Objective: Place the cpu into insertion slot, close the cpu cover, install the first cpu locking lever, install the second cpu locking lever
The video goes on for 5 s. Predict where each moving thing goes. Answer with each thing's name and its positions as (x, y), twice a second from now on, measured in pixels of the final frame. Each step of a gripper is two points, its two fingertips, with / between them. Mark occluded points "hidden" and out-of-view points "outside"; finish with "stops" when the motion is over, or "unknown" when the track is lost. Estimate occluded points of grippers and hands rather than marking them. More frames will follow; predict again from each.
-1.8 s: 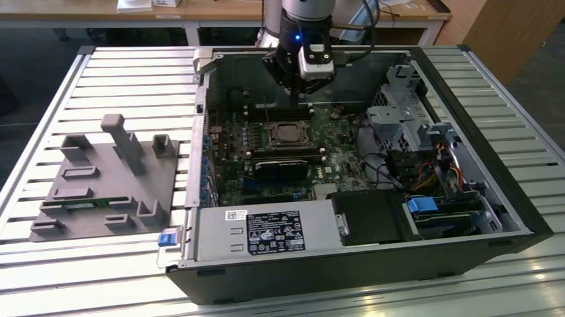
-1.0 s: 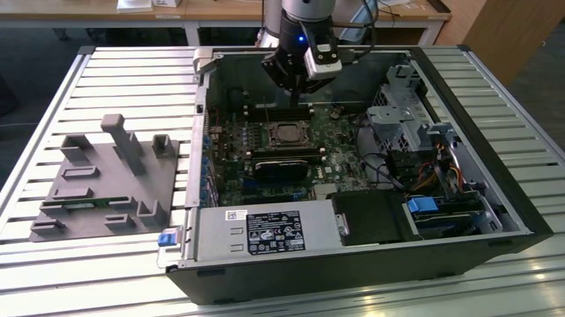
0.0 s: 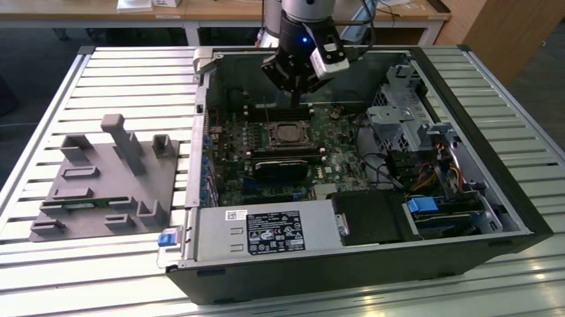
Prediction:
gripper: (299, 123)/(298, 123) (300, 123)/(299, 123) (299, 124)/(298, 124) (290, 125)/(289, 125) (279, 126)/(278, 127) (273, 128)/(272, 128) (268, 129)/(267, 129) (264, 129)/(264, 129) (263, 127)/(263, 127) (263, 123)/(262, 124) (263, 121)/(262, 122)

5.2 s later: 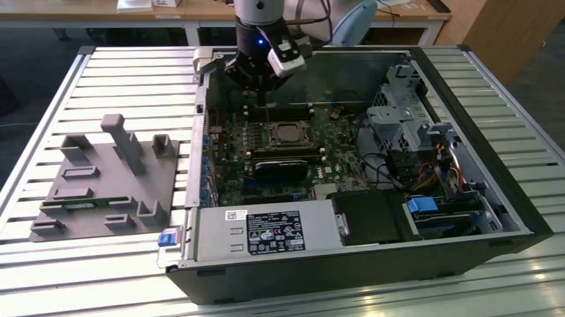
metal cpu locking lever: (267, 113) (277, 115) (282, 116) stops
gripper: (265, 121)/(264, 121) (272, 121)/(271, 121) (279, 120)/(278, 120) (279, 120)/(278, 120) (279, 120)/(278, 120) (280, 119)/(280, 120) (284, 121)/(283, 121) (285, 124)/(284, 124) (286, 126)/(285, 126) (288, 126)/(288, 126) (291, 125)/(290, 125)

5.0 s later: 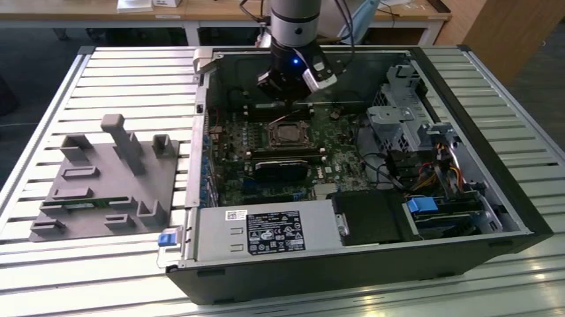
metal cpu locking lever: (303, 134) (300, 133) (297, 133) (290, 136) stops

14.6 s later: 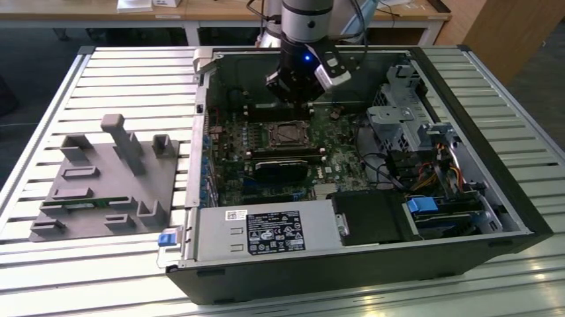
gripper: (301, 129)/(300, 129) (302, 132)/(301, 132) (303, 137)/(302, 137) (304, 142)/(303, 142) (304, 141)/(303, 142) (305, 144)/(304, 144) (306, 148)/(305, 148) (306, 151)/(305, 151) (302, 153)/(301, 153) (294, 155)/(293, 155) (291, 157)/(290, 157)

